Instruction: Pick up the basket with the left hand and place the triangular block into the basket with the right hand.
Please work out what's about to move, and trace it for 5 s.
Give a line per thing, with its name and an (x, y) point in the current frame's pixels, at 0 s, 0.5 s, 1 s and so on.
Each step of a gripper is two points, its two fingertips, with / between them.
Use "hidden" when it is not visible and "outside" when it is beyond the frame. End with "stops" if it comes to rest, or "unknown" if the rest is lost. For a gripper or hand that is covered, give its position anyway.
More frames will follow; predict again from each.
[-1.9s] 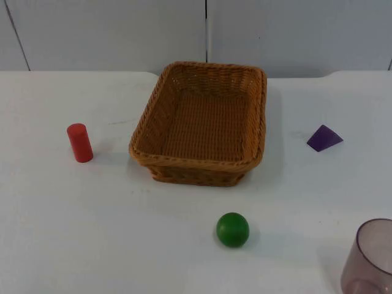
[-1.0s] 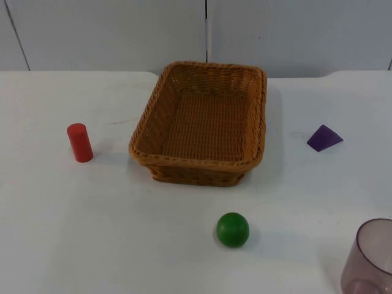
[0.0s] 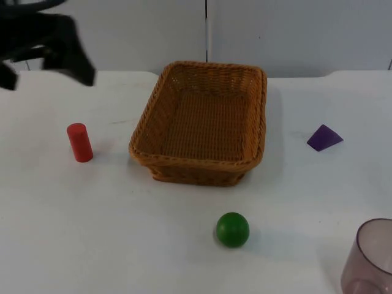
brown wicker basket: (202, 124) (202, 124) (201, 124) (190, 102) (188, 97) (146, 162) (98, 204) (78, 206) (75, 209) stops
left gripper: (91, 85)/(13, 89) (165, 96)/(106, 99) (169, 119)/(146, 119) (154, 96)/(140, 95) (146, 84)/(130, 82) (100, 147)/(79, 147) (48, 188)/(27, 189) (26, 188)/(5, 189) (24, 191)/(4, 192) stops
right gripper: outside outside outside outside outside outside outside outside outside (356, 85)/(391, 110) (312, 110)/(364, 139)

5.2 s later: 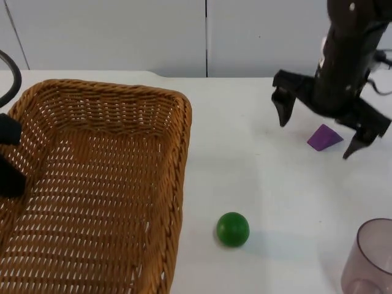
purple triangular block: (324, 138) (324, 138) (324, 138) (324, 138) (324, 138) (324, 138) (324, 138) (324, 138) (324, 138) (329, 125) (341, 95)
right gripper: (282, 126)/(345, 159) (300, 118)/(349, 159) (305, 108)/(354, 149) (311, 98)/(359, 138) (314, 96)/(360, 135) (307, 119)/(351, 154) (304, 122)/(351, 156) (303, 123)/(355, 153) (302, 124)/(359, 150) (308, 115)/(362, 135) (323, 90)/(364, 103)

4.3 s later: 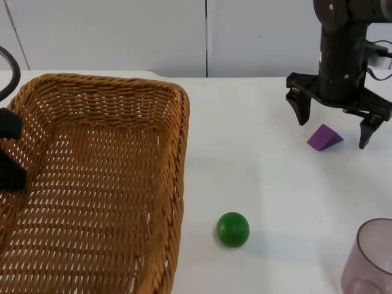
brown wicker basket: (73, 203) (73, 203) (72, 203) (74, 203) (77, 202) (80, 205) (81, 207) (83, 208) (85, 204) (125, 174) (204, 133)
purple triangular block: (324, 138) (336, 107) (349, 76) (356, 58) hidden hidden (152, 113) (130, 165) (134, 159) (171, 135) (239, 107)
left gripper: (23, 184)/(3, 186) (23, 185)/(3, 186) (23, 185)/(3, 186) (24, 185)/(4, 186) (27, 185)/(7, 186) (30, 189)/(9, 190) (30, 191)/(9, 192) (32, 192)/(11, 193) (34, 187)/(13, 188) (76, 159)/(57, 159) (160, 122)/(144, 121)
right gripper: (302, 125)/(361, 148) (317, 100)/(363, 116) (333, 75)/(366, 84) (342, 59)/(367, 64) outside outside (143, 117)/(151, 131) (125, 164)/(116, 178) outside outside outside

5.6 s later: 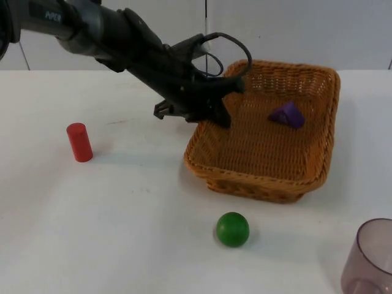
brown wicker basket: (267, 132) (268, 139) stops
purple triangular block: (287, 116) (289, 124) stops
left gripper: (228, 126)/(216, 124) (251, 113)/(208, 122) (248, 109)/(197, 107) (221, 126)/(159, 115) (166, 114)/(84, 111) (110, 77)/(12, 92) outside outside outside outside outside

